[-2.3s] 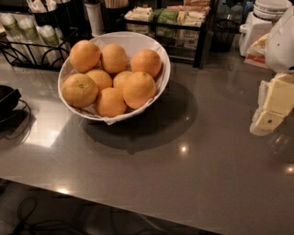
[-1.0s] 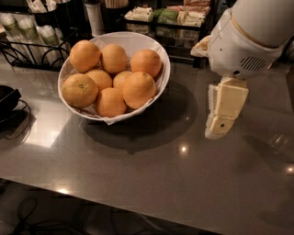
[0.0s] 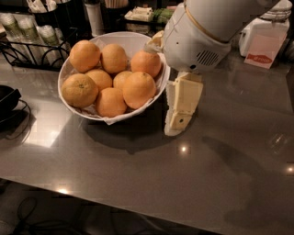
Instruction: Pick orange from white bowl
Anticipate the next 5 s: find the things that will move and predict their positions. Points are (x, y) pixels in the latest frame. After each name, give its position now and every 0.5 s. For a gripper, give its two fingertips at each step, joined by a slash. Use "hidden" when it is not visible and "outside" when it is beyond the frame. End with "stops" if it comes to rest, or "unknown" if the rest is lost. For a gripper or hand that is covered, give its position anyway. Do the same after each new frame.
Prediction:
cream two-finger gripper: (170, 132)/(145, 48) (147, 129)/(125, 47) (139, 128)/(117, 46) (117, 130)/(99, 49) (92, 127)/(84, 48) (91, 116)/(93, 45) (90, 113)/(96, 44) (87, 111)/(93, 47) (84, 108)/(89, 49) (81, 103)/(84, 48) (82, 102)/(83, 47)

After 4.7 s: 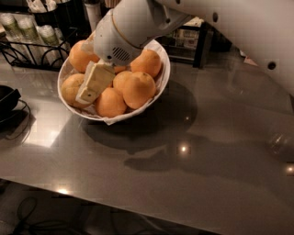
cream two-finger gripper: (80, 101)/(82, 47) (83, 102)/(83, 47) (87, 105)/(85, 50) (88, 108)/(85, 55) (87, 111)/(81, 58) (86, 113)/(77, 62) (86, 113)/(74, 65) (86, 114)/(73, 68) (85, 113)/(74, 71) (84, 112)/(77, 72) (85, 112)/(77, 73)

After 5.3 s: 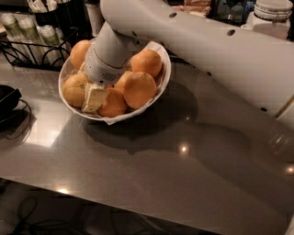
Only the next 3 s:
large yellowish orange: (80, 90) (83, 87) (86, 83) (93, 74) (110, 56) (108, 61) (108, 69)
cream two-finger gripper: (86, 112)/(78, 74) (89, 108)/(81, 70) (92, 104)/(84, 66) (98, 96)/(92, 58) (109, 79)/(111, 40) (109, 84)/(109, 45) (110, 93)/(109, 52)

